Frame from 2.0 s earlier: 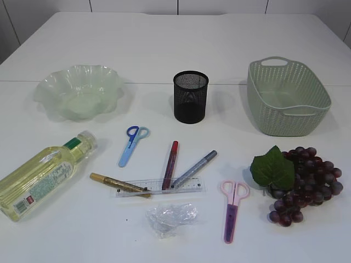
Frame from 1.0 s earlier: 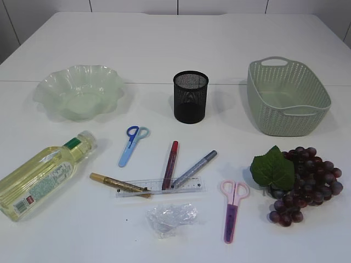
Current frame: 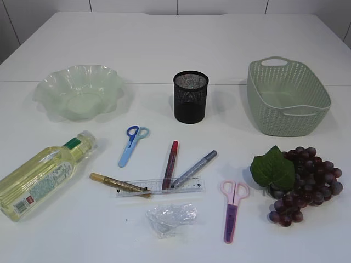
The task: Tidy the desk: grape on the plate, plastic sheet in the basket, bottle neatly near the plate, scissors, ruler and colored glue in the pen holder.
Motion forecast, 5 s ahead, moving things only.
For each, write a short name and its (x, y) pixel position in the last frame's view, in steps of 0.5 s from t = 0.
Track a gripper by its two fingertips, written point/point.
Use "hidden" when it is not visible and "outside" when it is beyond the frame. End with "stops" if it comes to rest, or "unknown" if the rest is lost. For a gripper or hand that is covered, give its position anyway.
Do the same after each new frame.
robot's right gripper: outside outside outside outside outside outside (338, 148)/outside (323, 172)/outside (319, 174)/(346, 164) (319, 178)/(345, 167) (315, 180)/(340, 170)

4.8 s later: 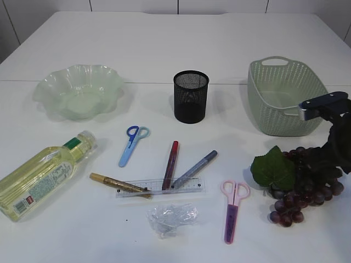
bunch of purple grapes with leaf: (299, 182) (300, 181) (293, 180) (286, 178) (279, 176) (297, 166) (304, 152) (301, 138) (296, 138) (277, 121) (274, 116)
robot's left gripper: outside outside outside outside outside outside outside outside outside (36, 112)/(47, 133) (145, 91)/(160, 113)
robot's right gripper: (316, 182)/(342, 170) (312, 182)/(337, 171) (303, 180)/(328, 171) (295, 182)/(312, 179) (300, 186)/(309, 185) (310, 160)/(320, 158) (317, 144)/(327, 143) (318, 120)/(328, 119) (305, 128)/(314, 129) (281, 108)/(288, 110) (276, 102)/(282, 104)

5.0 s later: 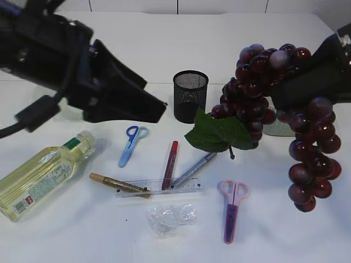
bunch of purple grapes with leaf: (274, 116) (276, 115) (278, 113) (279, 112) (279, 110) (280, 109) (283, 108) (286, 110) (288, 110) (287, 93) (290, 93)
robot's left gripper: (145, 91)/(160, 113) (197, 85)/(216, 106) (219, 98)/(242, 119) (229, 90)/(256, 109) (230, 87)/(256, 106) (234, 101)/(262, 121) (239, 95)/(269, 114) (254, 102)/(257, 104) (253, 117)/(262, 123) (236, 102)/(268, 122) (232, 91)/(265, 111)
robot's right gripper: (276, 102)/(282, 104) (275, 101)/(282, 103) (274, 99)/(280, 102) (274, 98)/(280, 101) (273, 98)/(279, 100) (273, 97)/(279, 100) (273, 96)/(279, 99) (273, 96)/(279, 99) (274, 90)/(280, 92) (276, 73)/(282, 76) (276, 73)/(282, 76)

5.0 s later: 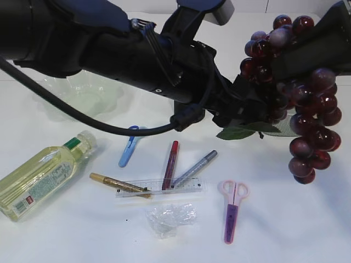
bunch of purple grapes with leaf: (290, 93) (290, 94) (290, 95) (291, 96) (291, 97) (292, 97) (291, 99) (291, 100) (289, 102) (287, 104) (283, 109)
robot's left gripper: (232, 91)/(265, 111) (242, 100)/(275, 125) (235, 88)/(269, 110) (237, 96)/(262, 114) (234, 91)/(263, 111) (232, 91)/(266, 113) (233, 101)/(268, 119) (233, 107)/(267, 126) (232, 107)/(267, 126) (229, 102)/(262, 122) (242, 100)/(276, 123)
robot's right gripper: (276, 73)/(282, 76) (277, 74)/(283, 76) (276, 75)/(282, 78) (277, 78)/(284, 80) (278, 78)/(284, 80) (278, 78)/(285, 81) (278, 79)/(285, 81) (279, 80)/(286, 82) (279, 81)/(286, 83) (275, 87)/(282, 89) (270, 95)/(278, 96)

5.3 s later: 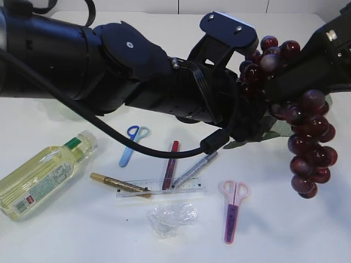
bunch of purple grapes with leaf: (286, 111) (286, 113) (286, 114) (283, 112) (275, 112) (265, 115) (261, 120) (256, 122) (244, 109) (229, 90) (196, 75)
robot's left gripper: (244, 101)/(273, 121) (257, 116)/(265, 122) (257, 117)/(263, 121) (257, 118)/(262, 121) (255, 116)/(260, 120) (255, 116)/(260, 119) (252, 114)/(257, 117) (244, 112)/(248, 115) (235, 107)/(239, 110) (217, 77)/(222, 80) (190, 60)/(194, 61)
robot's right gripper: (271, 95)/(278, 97) (271, 96)/(278, 97) (273, 98)/(280, 99) (271, 98)/(282, 99) (268, 97)/(285, 99) (267, 99)/(289, 102) (265, 100)/(290, 104) (266, 100)/(291, 103) stops

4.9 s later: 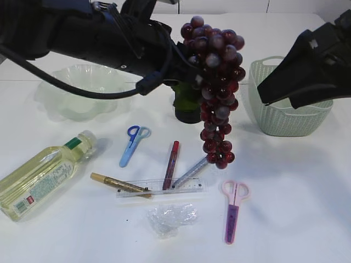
bunch of purple grapes with leaf: (211, 85) (149, 45) (97, 25) (63, 18) (66, 37) (71, 45) (68, 47) (69, 48) (70, 52) (76, 80) (77, 82)
robot's left gripper: (200, 70)/(204, 71) (139, 25)/(143, 26) outside outside (45, 15)/(50, 15) (51, 31)/(56, 31) (49, 33)/(54, 34) (48, 34)/(55, 34) (45, 35)/(59, 36) (32, 35)/(51, 34) (49, 43)/(67, 42)
robot's right gripper: (264, 97)/(289, 101) (265, 100)/(290, 104) (266, 105)/(291, 109) (267, 107)/(291, 111) stops

